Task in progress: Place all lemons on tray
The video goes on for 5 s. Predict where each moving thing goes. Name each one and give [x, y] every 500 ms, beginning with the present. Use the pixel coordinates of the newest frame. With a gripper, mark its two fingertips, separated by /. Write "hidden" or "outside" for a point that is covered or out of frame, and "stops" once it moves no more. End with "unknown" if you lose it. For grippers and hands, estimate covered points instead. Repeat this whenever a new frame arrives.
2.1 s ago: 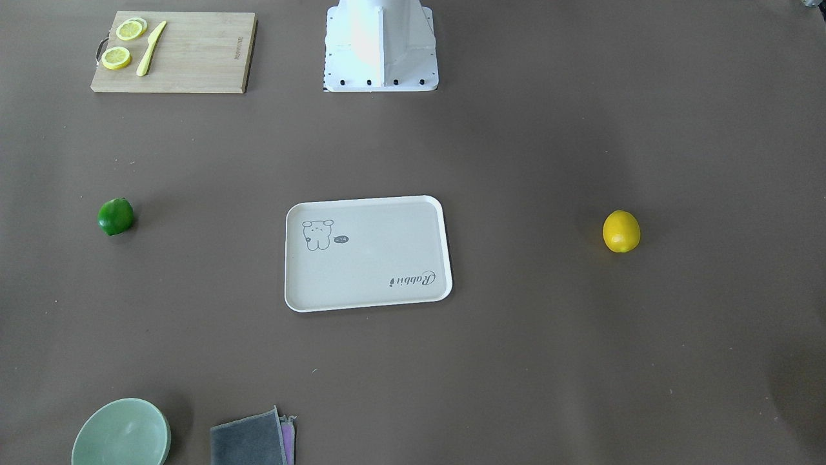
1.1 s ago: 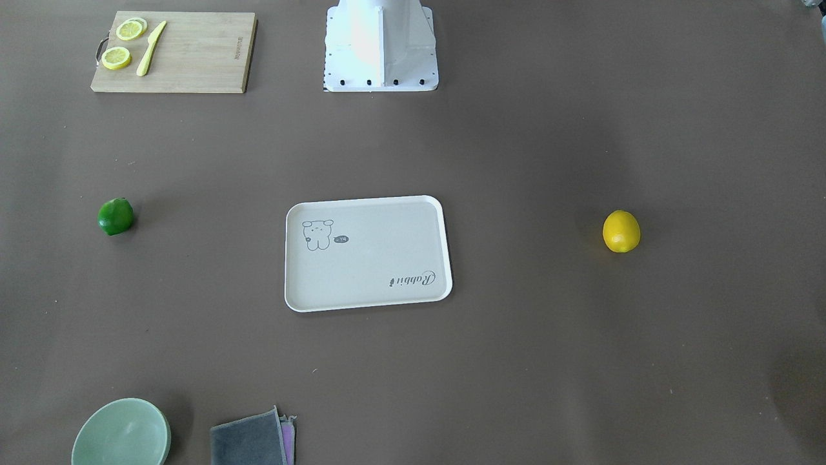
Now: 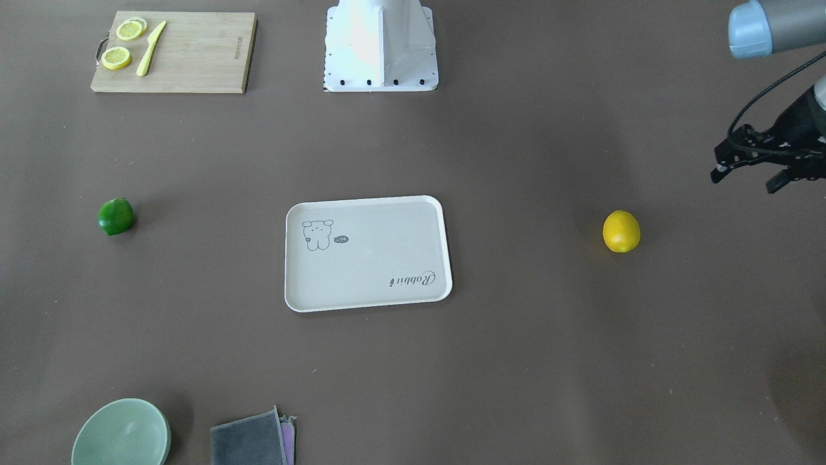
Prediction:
yellow lemon: [621, 231] [621, 231] [620, 231] [619, 232] [617, 232] [586, 228] [544, 221] [503, 215] [471, 220] [440, 225] [417, 230]
robot's left gripper: [731, 193]/[680, 185] [688, 208]/[640, 202] [663, 211]/[618, 204] [651, 224]/[608, 215] [634, 227]/[597, 217] [624, 238]/[593, 230] [594, 228]/[563, 220] [505, 213]/[473, 205] [453, 217]/[421, 210] [438, 226]/[407, 220] [433, 228]/[401, 222]
robot's right gripper: outside outside outside outside outside [25, 205]/outside [71, 205]/[20, 214] [101, 200]/[52, 208] [126, 198]/[78, 205] [140, 203]/[96, 210] [141, 209]/[116, 213]

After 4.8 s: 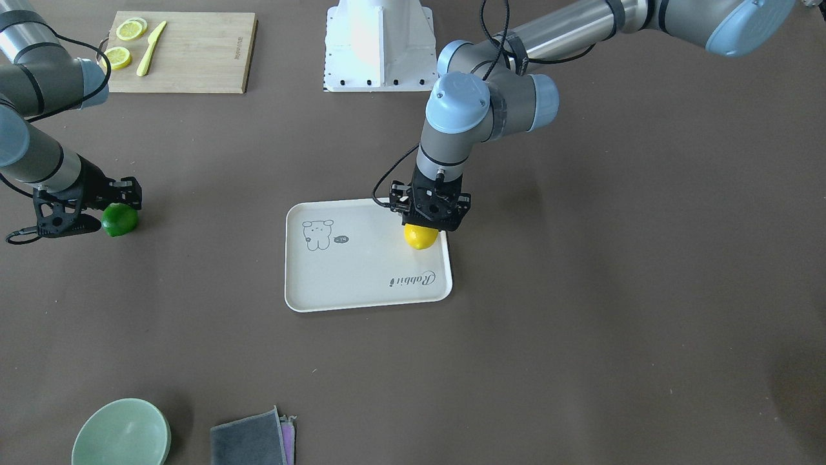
yellow lemon: [421, 229] [412, 232] [387, 228] [379, 227] [384, 227] stops
green lemon: [120, 218] [139, 232] [233, 234] [282, 236] [298, 236] [313, 237] stops
robot's left gripper: [436, 228]/[405, 223] [439, 227]/[395, 218] [509, 236]/[461, 225] [576, 255]/[527, 242] [580, 256]/[530, 243] [590, 251]/[540, 240] [684, 239]/[629, 228] [794, 208]/[739, 195] [820, 195]/[765, 184] [823, 192]/[767, 182] outside/[770, 180]
robot's right gripper: [136, 207]/[111, 211] [154, 217]/[129, 222] [237, 223]/[212, 228] [325, 220]/[300, 224] [334, 223]/[305, 227] [281, 232]/[230, 235] [96, 252]/[33, 261] outside outside outside outside

